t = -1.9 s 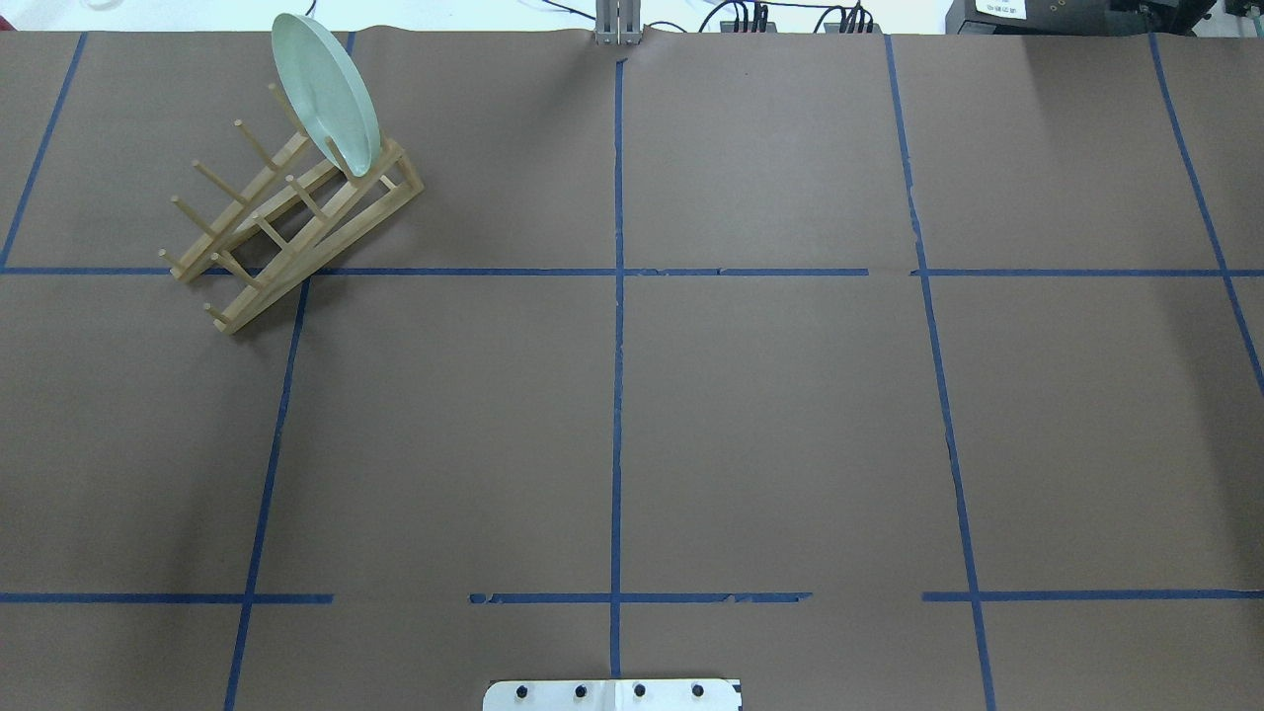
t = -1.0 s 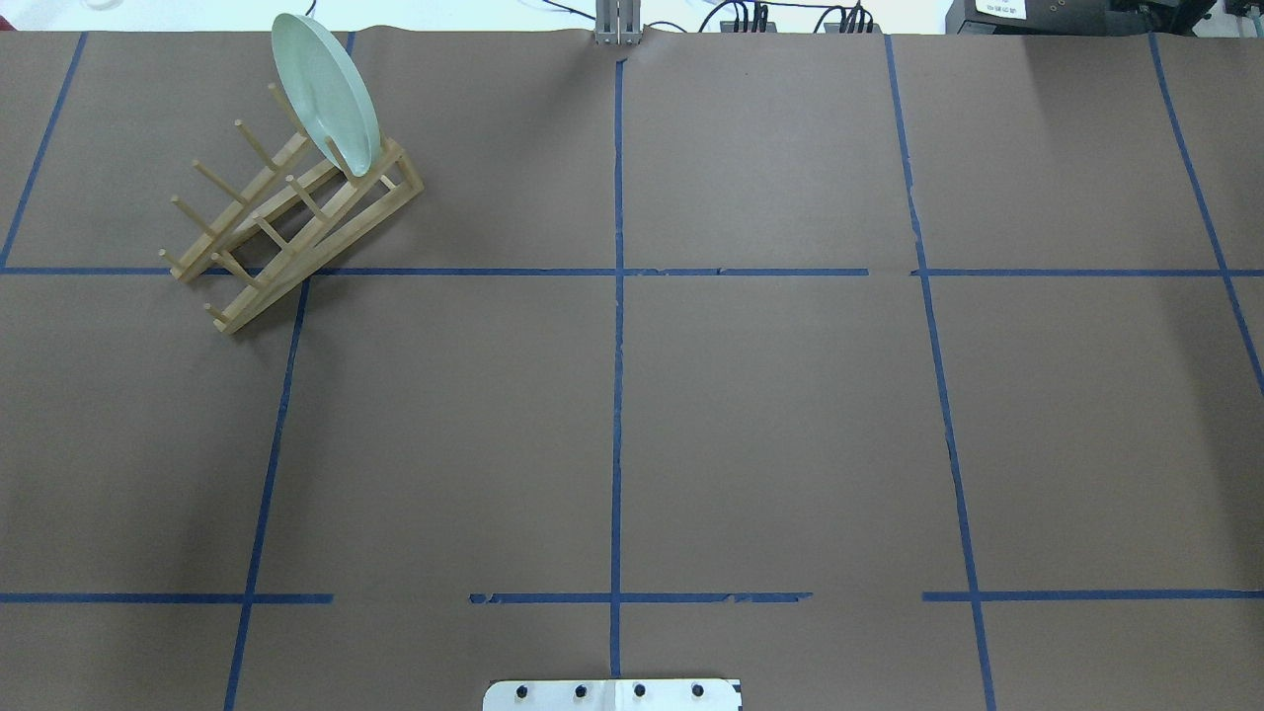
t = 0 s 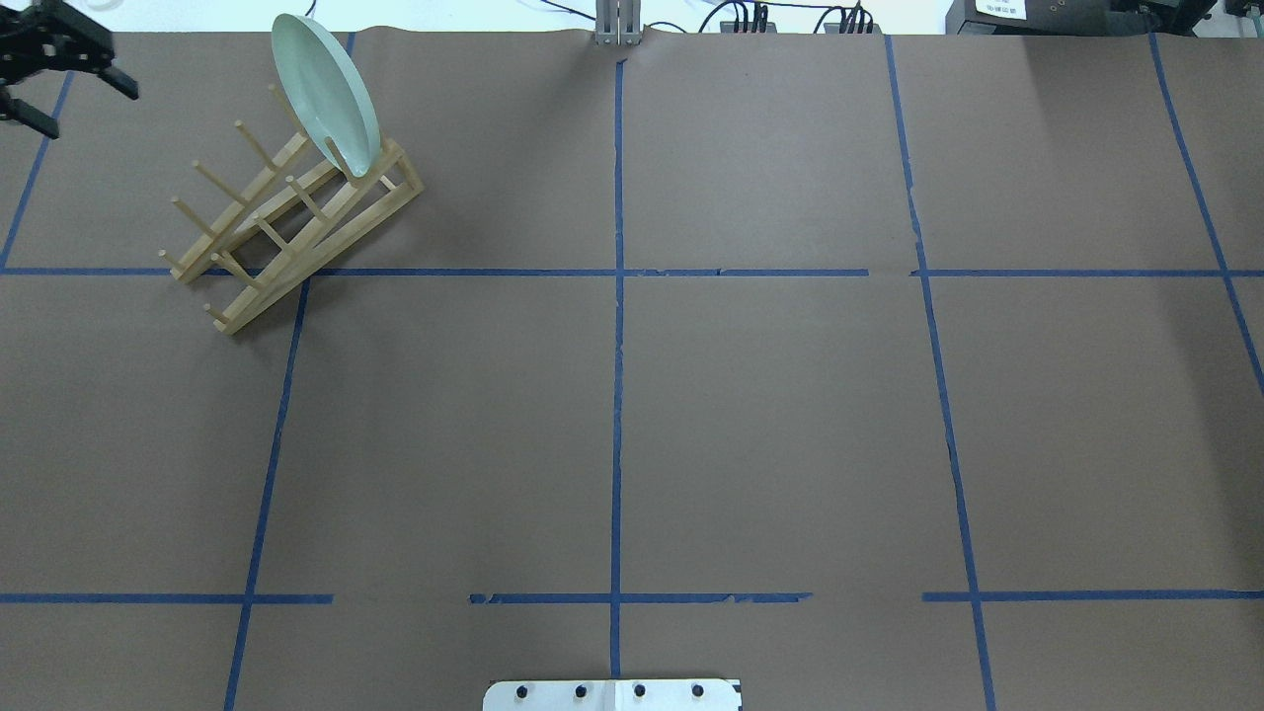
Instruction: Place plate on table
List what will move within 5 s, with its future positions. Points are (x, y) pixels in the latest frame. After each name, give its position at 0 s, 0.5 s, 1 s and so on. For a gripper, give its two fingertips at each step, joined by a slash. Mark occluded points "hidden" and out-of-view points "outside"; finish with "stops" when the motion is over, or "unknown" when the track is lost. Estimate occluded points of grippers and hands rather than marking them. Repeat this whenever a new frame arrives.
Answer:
light green plate: (326, 95) (326, 95) (326, 95) (326, 95) (326, 95) (326, 95) (326, 95) (329, 97) (342, 88) (358, 81) (389, 69)
wooden dish rack: (292, 217) (292, 217) (292, 217) (292, 217) (292, 217) (292, 217) (292, 217) (292, 217) (299, 210) (310, 201) (325, 189)
robot's left gripper: (54, 132)/(128, 97) (177, 112)/(249, 74) (223, 80)/(290, 36) (257, 29)/outside (290, 39)/outside (301, 52)/outside (313, 64)/(339, 4) (333, 37)/(334, 34) (344, 26)/(345, 22) (365, 15)/(366, 12) outside

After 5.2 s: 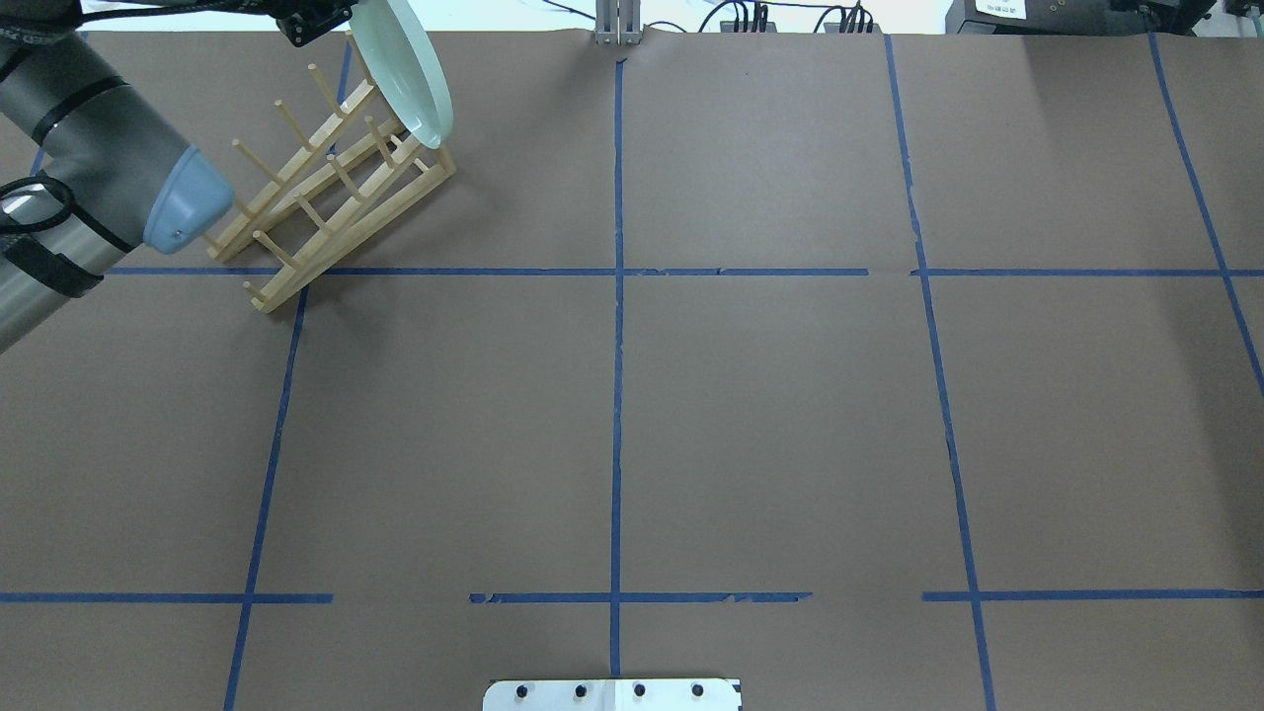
light green plate: (399, 65) (416, 202) (431, 330) (435, 370) (451, 415) (456, 425) stops
robot's left gripper: outside (419, 87)/(421, 83) (466, 261)/(468, 258) (488, 336)/(491, 334) (510, 389)/(513, 388) (508, 380)/(536, 374) (406, 257)/(487, 248) (138, 121)/(226, 122) outside outside outside

